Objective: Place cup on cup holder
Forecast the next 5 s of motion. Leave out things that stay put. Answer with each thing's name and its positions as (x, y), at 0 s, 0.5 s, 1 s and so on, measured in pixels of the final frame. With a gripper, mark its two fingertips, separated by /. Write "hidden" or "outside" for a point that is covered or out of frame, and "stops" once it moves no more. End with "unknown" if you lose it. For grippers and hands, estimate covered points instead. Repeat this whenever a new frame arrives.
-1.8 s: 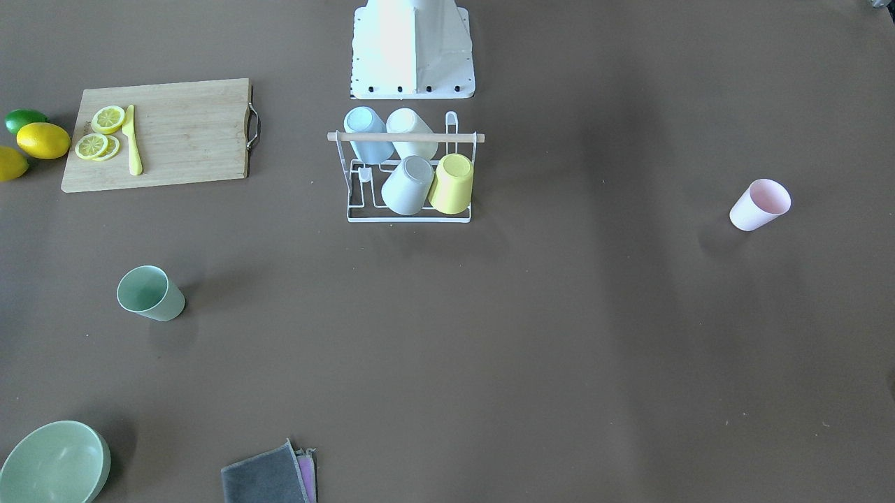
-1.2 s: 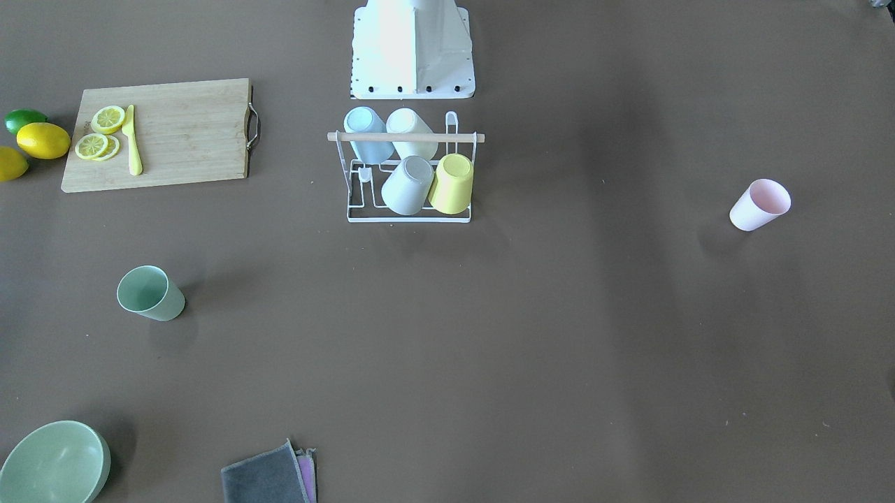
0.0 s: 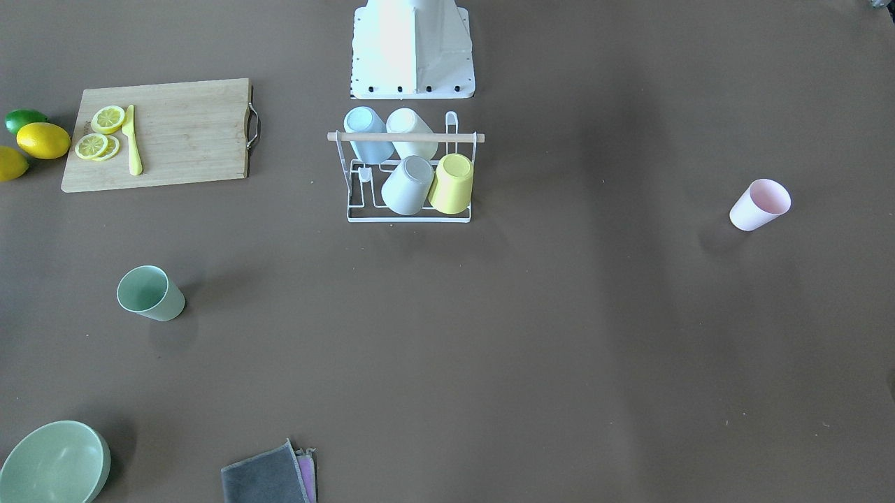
robot's left gripper: outside outside outside outside outside outside outside outside outside/(859, 204) (819, 220)/(764, 211) (801, 238)/(751, 226)
robot's right gripper: outside outside outside outside (59, 232)/outside (121, 239)/(60, 268) (163, 259)/(105, 290) (184, 264)/(126, 294) (184, 261)/(126, 295) (164, 243)/(114, 283) (177, 242)/(142, 291)

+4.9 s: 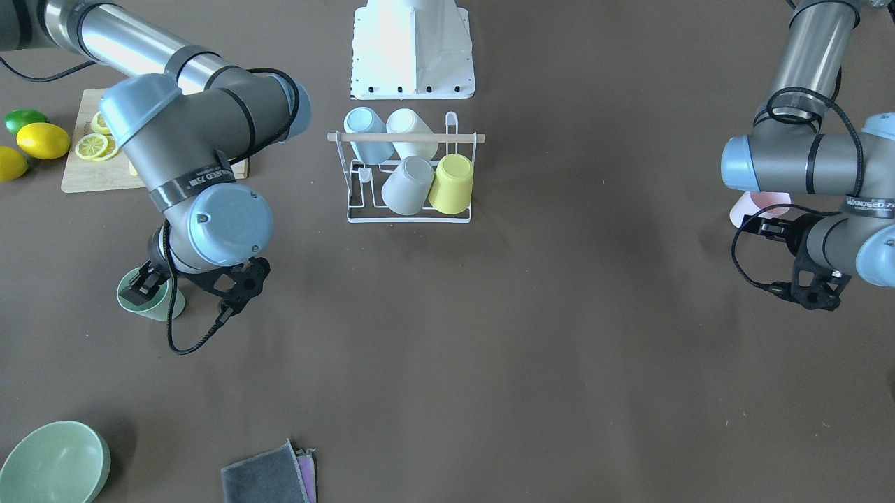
pink cup: (759, 205) hidden hidden hidden hidden hidden hidden hidden hidden hidden (794, 272)
robot's left gripper: (802, 234)/(750, 223) (796, 243)/(747, 231) (781, 236)/(734, 225) (767, 223)/(723, 213) (762, 214)/(719, 203) (763, 211)/(721, 199) (756, 206)/(726, 197) (772, 197)/(743, 187) (823, 219)/(790, 206) (854, 271)/(817, 252) (802, 311)/(761, 291)
robot's right gripper: (178, 238)/(139, 284) (178, 274)/(158, 330) (182, 288)/(173, 343) (168, 286)/(161, 341) (168, 282)/(156, 337) (179, 277)/(160, 329) (184, 273)/(164, 324) (185, 269)/(167, 319) (176, 268)/(159, 318) (171, 265)/(154, 314) (165, 265)/(150, 314)

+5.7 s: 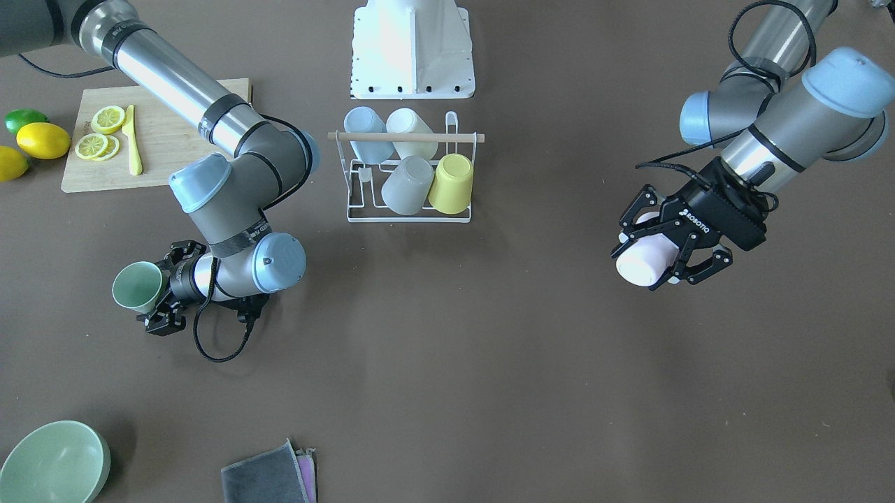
green cup: (144, 288) (136, 287) (129, 284) (116, 281) (86, 276) (55, 272) (44, 270) (54, 268) (89, 255) (116, 242) (175, 224)
pink cup: (650, 254) (603, 195) (540, 125) (489, 75) (471, 81) (454, 86) (446, 91) (446, 97) (447, 103) (449, 109) (450, 116)
robot's left gripper: (646, 286)/(613, 258) (594, 228)/(569, 190) (523, 154)/(501, 112) (479, 88)/(456, 53) (449, 88)/(427, 58) (440, 98)/(419, 68) (441, 108)/(420, 79) (442, 115)/(420, 86) (444, 119)/(422, 92) (446, 127)/(424, 100) (459, 126)/(426, 89)
robot's right gripper: (157, 269)/(143, 317) (149, 268)/(135, 316) (143, 268)/(129, 314) (130, 271)/(119, 308) (108, 278)/(96, 316) (66, 269)/(50, 310) (60, 259)/(37, 300) (68, 256)/(42, 298) (115, 244)/(88, 287) (157, 234)/(121, 278) (184, 239)/(146, 283)

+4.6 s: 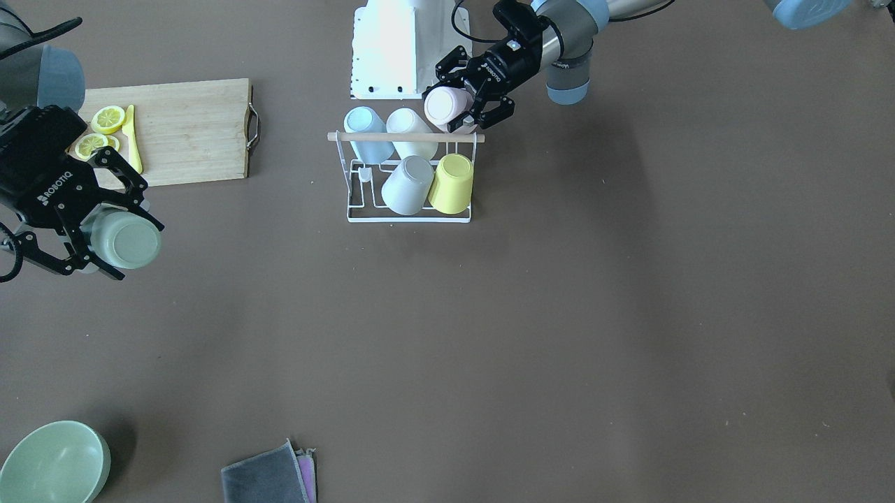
green cup: (123, 239) (193, 219) (263, 200) (333, 180) (359, 171) (362, 170) (365, 168) (366, 170) (365, 174) stops
pink cup: (449, 110) (450, 118) (451, 125) stops
robot's left gripper: (449, 128)/(425, 100) (458, 124)/(426, 88) (452, 118)/(421, 80) (472, 154)/(439, 118) (523, 209)/(483, 172) (617, 241)/(574, 205) (696, 227)/(652, 204) (781, 214)/(734, 210) (894, 172)/(844, 172) outside outside
robot's right gripper: (164, 232)/(128, 276) (200, 234)/(163, 278) (309, 202)/(278, 242) (371, 179)/(340, 215) (395, 170)/(364, 202) (395, 169)/(365, 200) (398, 167)/(368, 198) (396, 166)/(367, 195) (399, 159)/(371, 189) (402, 147)/(364, 187) (402, 146)/(364, 186)

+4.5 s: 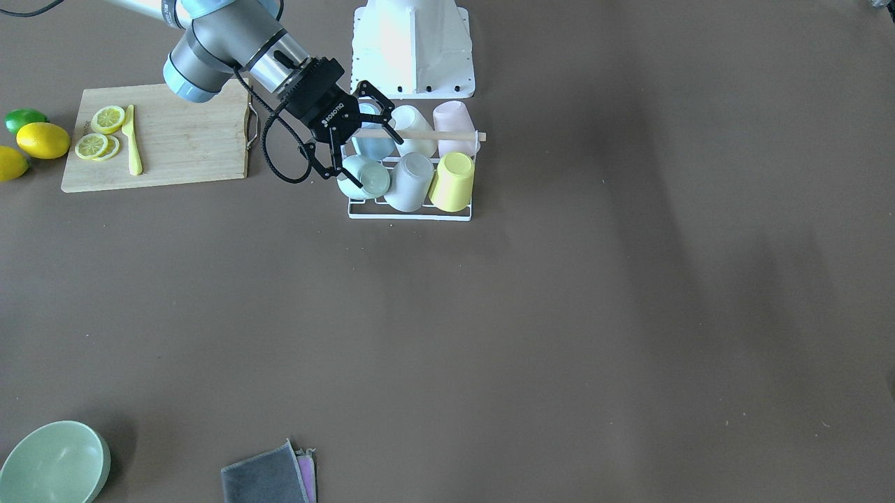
robot's right gripper: (402, 147)/(364, 187) (402, 146)/(364, 186) (397, 145)/(359, 184) (361, 163)/(319, 200) (293, 194)/(241, 222) (219, 217)/(159, 237) (115, 235)/(45, 249) outside outside outside outside

